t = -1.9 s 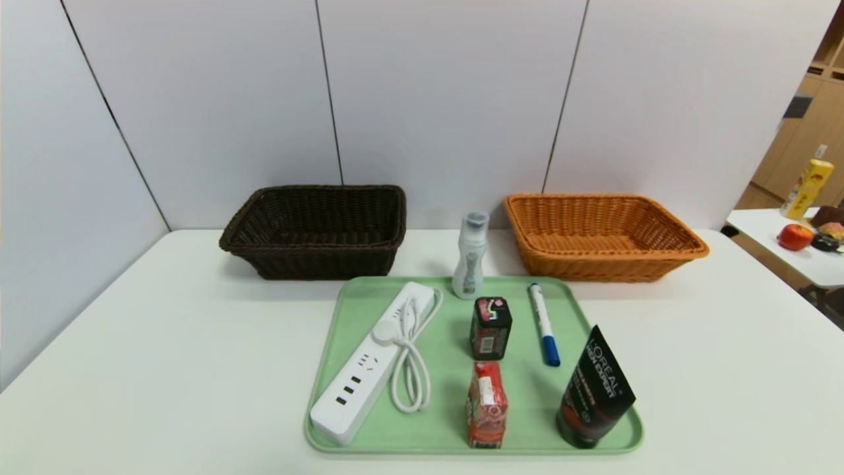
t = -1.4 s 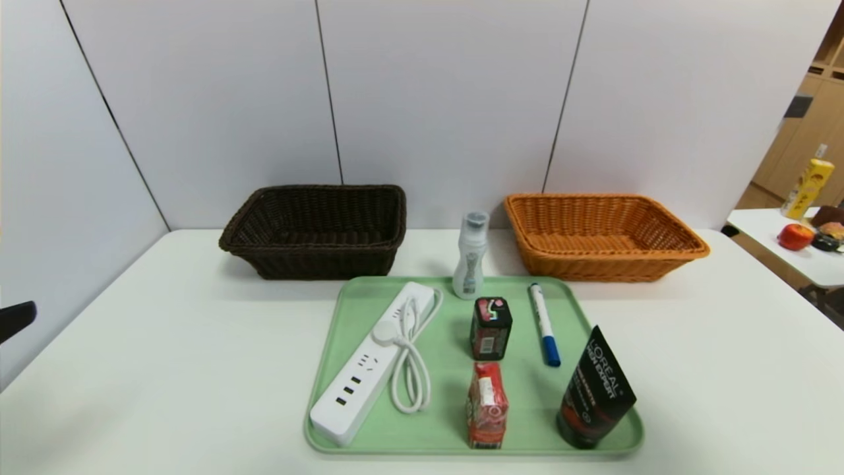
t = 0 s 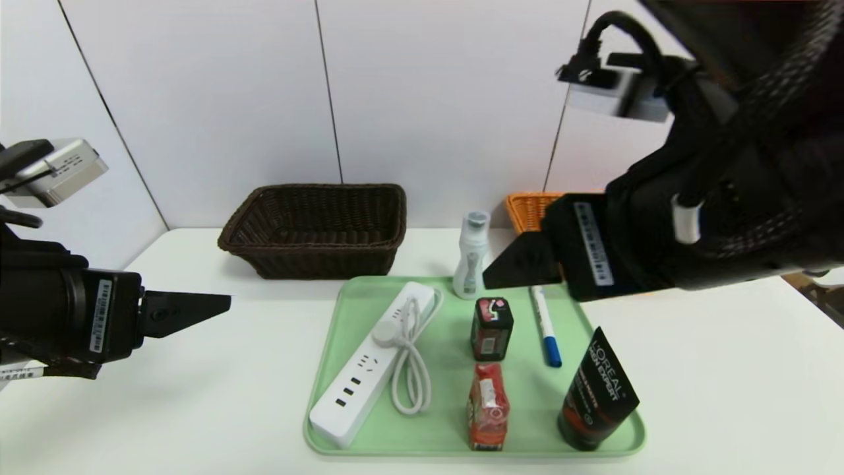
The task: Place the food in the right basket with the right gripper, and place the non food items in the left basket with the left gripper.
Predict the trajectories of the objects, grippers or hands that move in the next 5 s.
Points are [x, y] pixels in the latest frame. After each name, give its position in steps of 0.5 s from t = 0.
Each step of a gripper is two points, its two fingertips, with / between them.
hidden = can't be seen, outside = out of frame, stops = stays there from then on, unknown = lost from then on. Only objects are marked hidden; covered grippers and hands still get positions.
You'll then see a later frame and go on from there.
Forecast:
red drink carton: [487, 405] [487, 405] [487, 405] [487, 405] [487, 405] [487, 405] [487, 404] [485, 354] [572, 185] [598, 167] [599, 207]
left gripper: [231, 302]/[142, 296] [220, 317]/[133, 304] [215, 326]/[128, 313] [209, 328]/[122, 314] [207, 329]/[120, 314] [207, 330]/[120, 314] [208, 334]/[123, 318] [211, 349]/[126, 330] [212, 355]/[128, 335] [220, 350]/[134, 333] [229, 341]/[143, 328]
right gripper: [483, 278]/[580, 285] [439, 356]/[540, 358] [433, 388]/[533, 385] [429, 397]/[531, 392] [442, 399]/[525, 394] [459, 399]/[516, 394] [468, 395]/[506, 392] [476, 344]/[510, 351] [557, 176]/[585, 186] [583, 159]/[608, 168] [586, 200]/[609, 207]

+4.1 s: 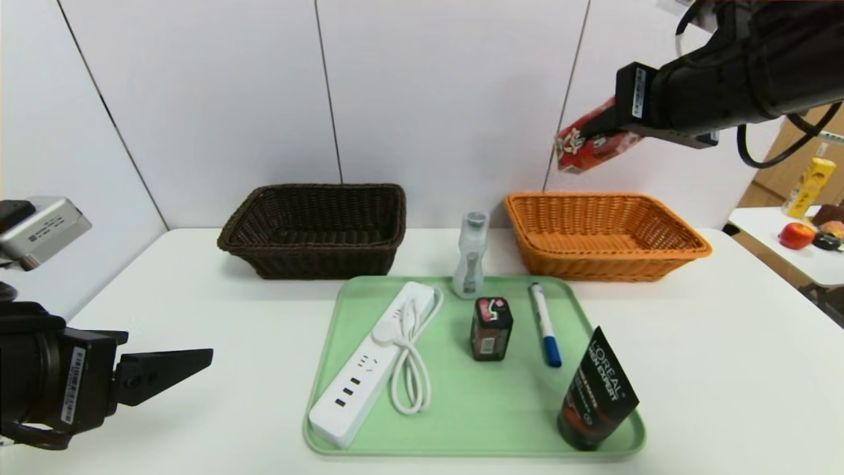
red drink carton: [596, 137] [598, 177] [600, 218] [589, 223] [587, 223] [587, 223] [587, 223] [587, 223] [587, 223] [587, 223] hidden
left gripper: [212, 356]/[128, 336] [222, 348]/[137, 332] [232, 339]/[145, 327] [234, 338]/[147, 328] [233, 341]/[146, 330] [231, 344]/[144, 332] [218, 358]/[133, 339] [208, 361]/[123, 343] [200, 365]/[116, 346] [194, 370]/[109, 349] [193, 371]/[108, 350]
right gripper: [580, 129]/[607, 140] [584, 170]/[608, 179] [587, 211]/[609, 218] [579, 205]/[614, 213] [593, 176]/[650, 192] [622, 251]/[709, 266] [612, 335]/[719, 347] [556, 361]/[659, 369] [549, 375]/[640, 381] [546, 387]/[622, 390] [566, 379]/[599, 382]

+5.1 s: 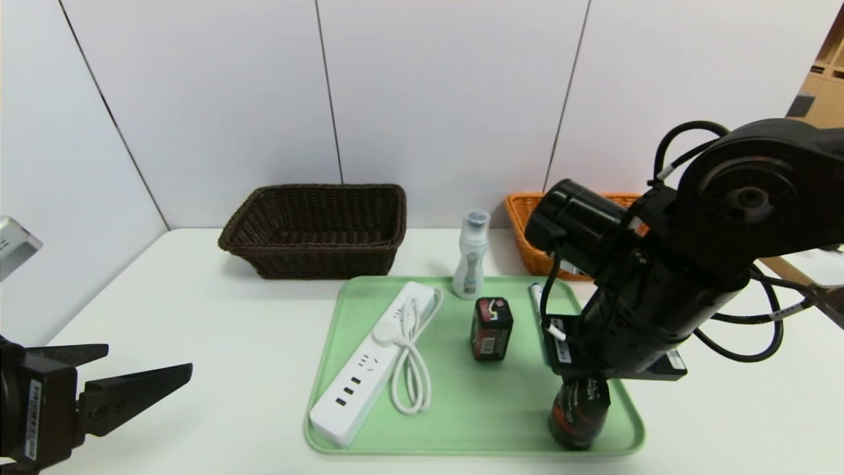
black face wash tube: [583, 395] [621, 421] [601, 374] [576, 319] [541, 224] [487, 126] [439, 98] [397, 103] [360, 141] [335, 169] [339, 182]
left gripper: [193, 371]/[108, 350] [193, 373]/[109, 351] [193, 374]/[109, 352] [193, 375]/[108, 354] [193, 380]/[108, 358] [189, 381]/[105, 356] [187, 384]/[103, 358] [183, 391]/[100, 364] [175, 400]/[93, 371] [167, 408]/[85, 376] [164, 412]/[83, 378]
right gripper: [571, 376]/[595, 379] [612, 387]/[636, 391] [599, 338]/[621, 344] [581, 282]/[601, 291] [537, 187]/[559, 202] [493, 90]/[512, 105] [452, 65]/[468, 81] [412, 74]/[427, 91] [364, 123]/[378, 137] [334, 157]/[348, 169] [338, 170]/[351, 182]

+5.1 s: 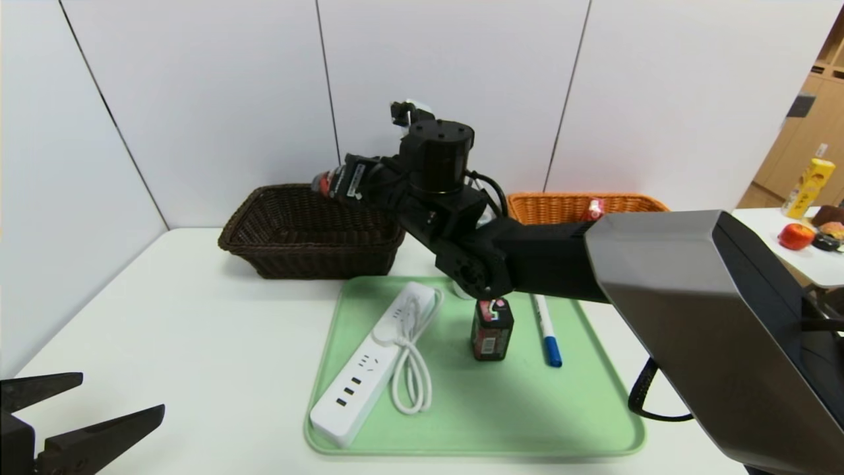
black face wash tube: [340, 183] [352, 190] [351, 199] [362, 213] [372, 208] stops
left gripper: [164, 413]/[83, 379] [166, 419]/[86, 383] [167, 421]/[87, 385] [165, 422]/[86, 385] [166, 422]/[86, 386] [168, 410]/[89, 375] [176, 389]/[97, 357] [185, 368]/[105, 339] [191, 353]/[111, 326] stops
right gripper: [339, 172]/[352, 183] [350, 178]/[363, 190] [343, 178]/[363, 193] [325, 159]/[368, 181] [291, 128]/[343, 152] outside outside outside [479, 292]/[542, 296] [457, 307]/[523, 312] [457, 311]/[520, 316]

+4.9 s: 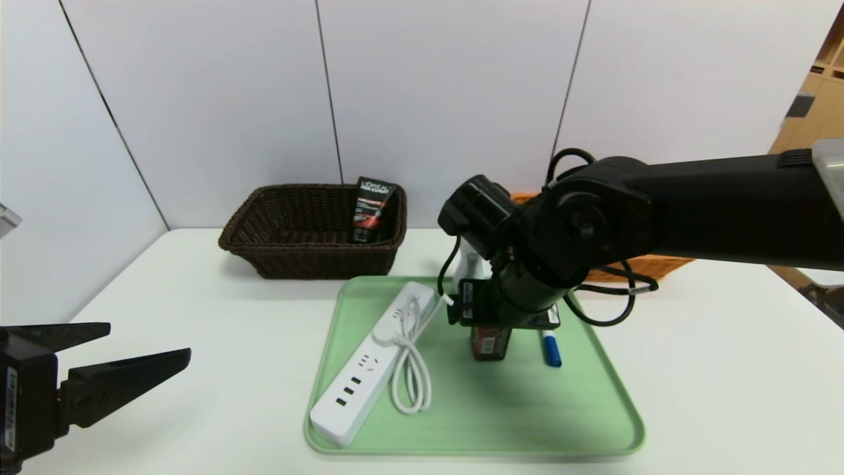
black gum box: [491, 329] [509, 310] [527, 292] [542, 264] [554, 228] [566, 192] [563, 207] [559, 225] [557, 239] stops
left gripper: [190, 356]/[111, 329] [188, 359]/[109, 331] [187, 362]/[108, 333] [186, 364]/[107, 335] [186, 365]/[107, 336] [186, 367]/[107, 338] [184, 366]/[104, 337] [181, 366]/[101, 337] [191, 344]/[111, 317] [255, 276]/[180, 256] [397, 277]/[330, 257]
right gripper: [450, 315]/[516, 321] [479, 297]/[533, 302] [508, 279]/[550, 284] [527, 252]/[562, 258] [539, 218]/[572, 226] [552, 184]/[581, 193] [552, 173]/[593, 185] [552, 163]/[605, 179] [571, 185]/[636, 201] [644, 286]/[718, 289] [681, 314]/[755, 306]

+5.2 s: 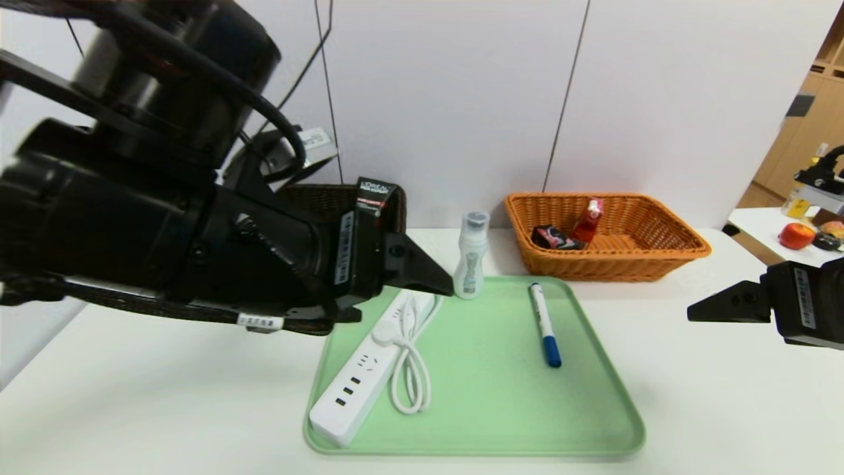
left gripper: [454, 286]/[385, 264] [487, 312]/[422, 287] [492, 336]/[426, 309] [498, 345]/[432, 319] [496, 347]/[431, 321] [492, 333]/[430, 310] [487, 314]/[429, 296] [510, 292]/[452, 279] [514, 276]/[458, 267] [508, 268]/[452, 261] [508, 270]/[452, 264]
right gripper: [687, 313]/[761, 305] [680, 311]/[754, 304] [682, 316]/[756, 309] [686, 318]/[760, 311] [686, 318]/[760, 311] [672, 304]/[747, 299] [648, 274]/[725, 273] [646, 287]/[723, 284] stops

